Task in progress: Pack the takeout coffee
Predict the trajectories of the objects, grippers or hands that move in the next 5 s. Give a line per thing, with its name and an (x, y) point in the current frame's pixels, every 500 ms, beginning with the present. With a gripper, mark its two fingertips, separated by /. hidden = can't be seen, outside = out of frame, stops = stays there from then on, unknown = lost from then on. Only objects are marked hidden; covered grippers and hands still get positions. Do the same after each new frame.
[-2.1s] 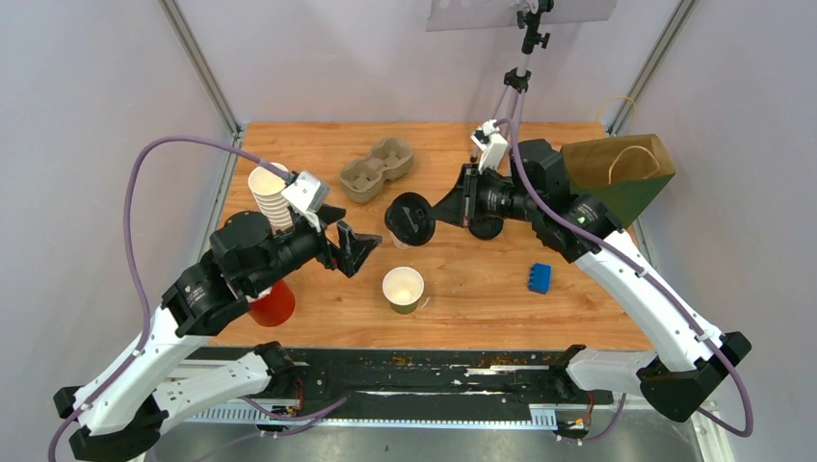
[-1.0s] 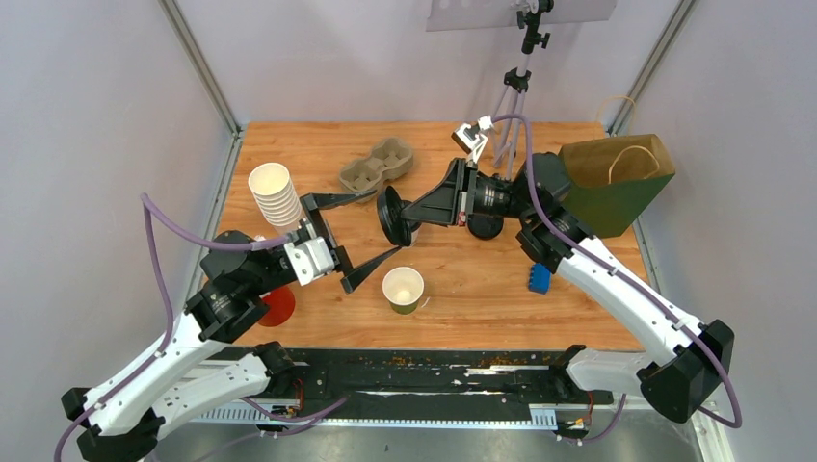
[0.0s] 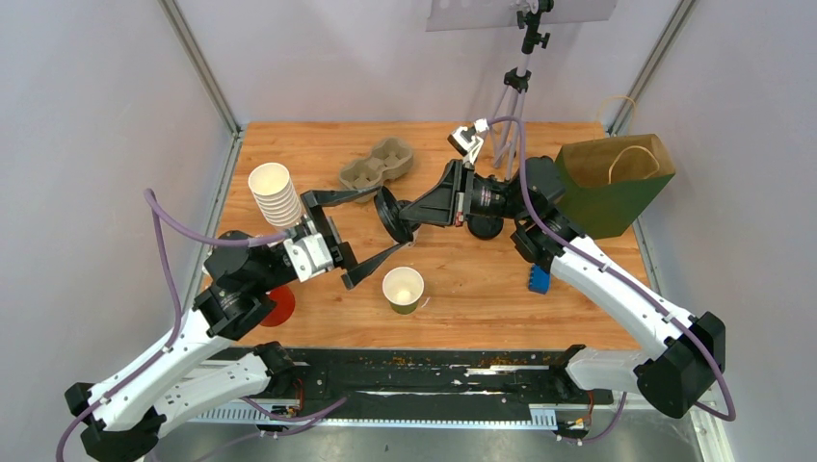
black cup lid: (392, 216) (390, 213) (391, 211) (392, 214) (385, 213) (385, 226) (392, 248) (401, 271) (401, 277) stops
robot's left gripper: (383, 188)/(406, 239) (378, 187)/(402, 236) (377, 188)/(401, 237) (385, 191)/(406, 241) (381, 190)/(402, 238) (371, 202)/(394, 239) (378, 244)/(402, 267) (387, 261)/(412, 284) (388, 267)/(412, 290) stops
robot's right gripper: (398, 212)/(398, 212) (398, 213)/(398, 213) (398, 208)/(398, 208) (398, 210)/(398, 210) (400, 211)/(400, 213) (430, 214)/(439, 215) (457, 225)/(473, 220) (476, 229)/(504, 220) (483, 226)/(517, 216) stops

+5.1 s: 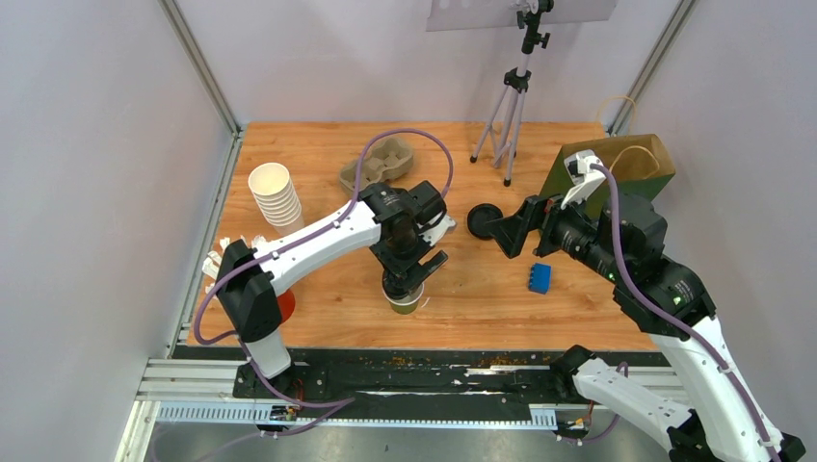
robot's left gripper: (389, 269)/(412, 292) (390, 272)/(412, 296) (391, 273)/(414, 298) (393, 270)/(417, 296) (378, 234)/(408, 255) (371, 256)/(398, 267) (375, 265)/(401, 274) (378, 271)/(404, 280) (382, 276)/(404, 284) stops
robot's right gripper: (487, 224)/(523, 213) (487, 224)/(523, 213) (486, 224)/(522, 213) (487, 226)/(523, 215) (466, 248)/(493, 239) (430, 278)/(451, 274) (422, 293)/(444, 289) (417, 295)/(437, 291) (412, 299)/(430, 294) (408, 294)/(423, 290) (409, 293)/(420, 290)

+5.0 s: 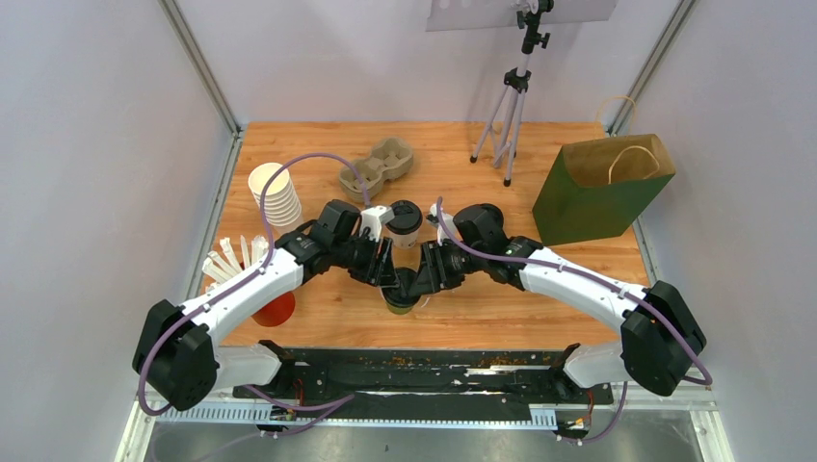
robot's left gripper: (386, 278)/(398, 283) (384, 276)/(401, 284) (376, 265)/(397, 273) (369, 269)/(386, 272) (370, 282)/(384, 284) stops
robot's right gripper: (409, 293)/(420, 290) (411, 290)/(419, 288) (411, 284)/(420, 281) (401, 273)/(408, 271) (395, 284)/(402, 283) (396, 285)/(401, 284) (399, 266)/(408, 263) (409, 272)/(418, 269) (411, 276)/(418, 274) stops

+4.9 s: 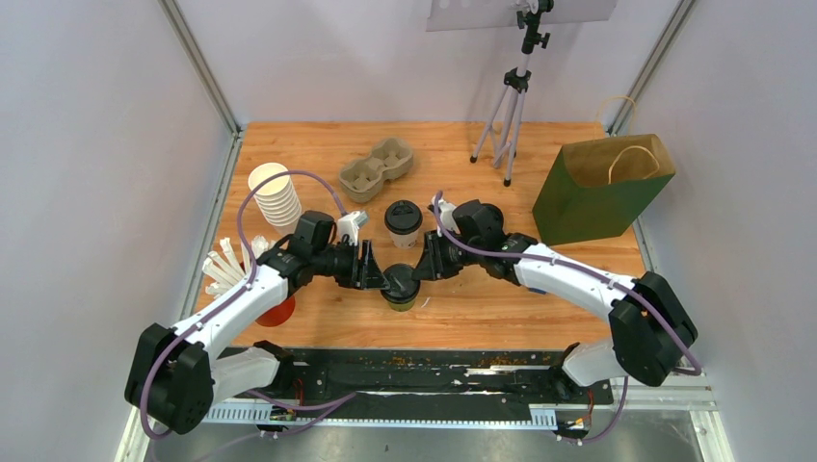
black cup lid: (400, 283) (400, 283) (402, 282) (401, 282) (400, 281) (400, 281) (400, 281) (400, 280) (406, 274) (423, 258) (445, 228)
green paper cup: (401, 288) (401, 288) (402, 288) (401, 288) (400, 287) (400, 287) (400, 287) (400, 286) (406, 280) (423, 264) (444, 235)
robot's left gripper: (376, 284)/(388, 285) (377, 285)/(389, 287) (380, 284)/(392, 286) (381, 282)/(392, 284) (380, 281)/(392, 284) (363, 209)/(388, 216) (297, 200)/(334, 210) (267, 211)/(308, 219) (269, 214)/(310, 221) stops
robot's right gripper: (413, 278)/(418, 276) (411, 277)/(416, 275) (409, 259)/(417, 256) (408, 271)/(412, 270) (409, 273)/(412, 271) (403, 257)/(422, 250) (380, 282)/(410, 258) (382, 288)/(411, 263) (386, 287)/(411, 264) (411, 258)/(438, 241) (439, 223)/(466, 211)

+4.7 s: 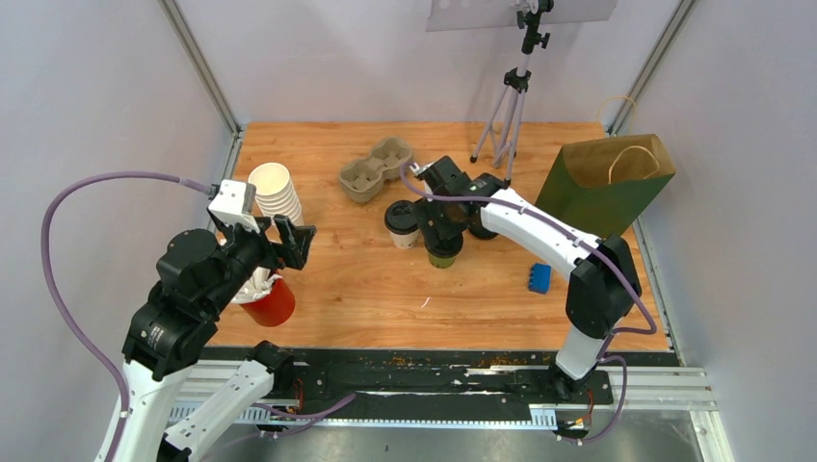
black cup lid: (443, 241) (447, 216) (448, 209) stops
green paper cup: (442, 248) (447, 223) stops
robot's left gripper: (273, 218)/(314, 225) (273, 218)/(314, 225) (275, 220)/(315, 227) (277, 221)/(317, 228) (276, 221)/(317, 227) (276, 220)/(316, 227) (285, 221)/(324, 228) (331, 235)/(361, 242) (354, 235)/(378, 241) (329, 219)/(362, 230) (319, 238)/(351, 251)
robot's right gripper: (430, 241)/(456, 227) (438, 213)/(464, 201) (435, 211)/(461, 199) (435, 211)/(461, 200) (433, 212)/(459, 201) (435, 206)/(465, 196) (434, 205)/(464, 195) (444, 202)/(454, 198) (446, 201)/(454, 198) (460, 176)/(491, 165) (562, 141)/(607, 135)

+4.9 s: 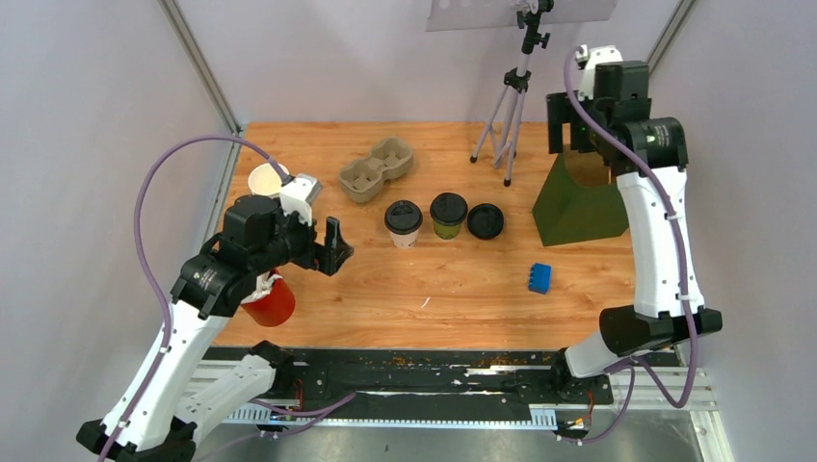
green paper bag: (600, 189) (600, 189) (600, 189) (600, 190) (598, 194) (572, 212) (529, 239) (503, 249) (493, 250) (471, 259) (468, 259)
robot's left gripper: (318, 235)/(351, 249) (318, 240)/(351, 253) (314, 237)/(348, 251) (313, 236)/(347, 250) (313, 235)/(347, 249) (316, 235)/(350, 248) (316, 238)/(349, 251) (311, 236)/(346, 248) (301, 232)/(337, 239) (299, 229)/(336, 236) (302, 217)/(340, 224)
robot's right gripper: (555, 139)/(603, 132) (550, 157)/(582, 152) (555, 168)/(574, 164) (571, 168)/(573, 167) (600, 164)/(601, 164) (583, 176)/(585, 176) (527, 222)/(528, 221) (502, 216)/(503, 216) (447, 253)/(450, 251) (426, 251)/(429, 250) (415, 245)/(442, 230)

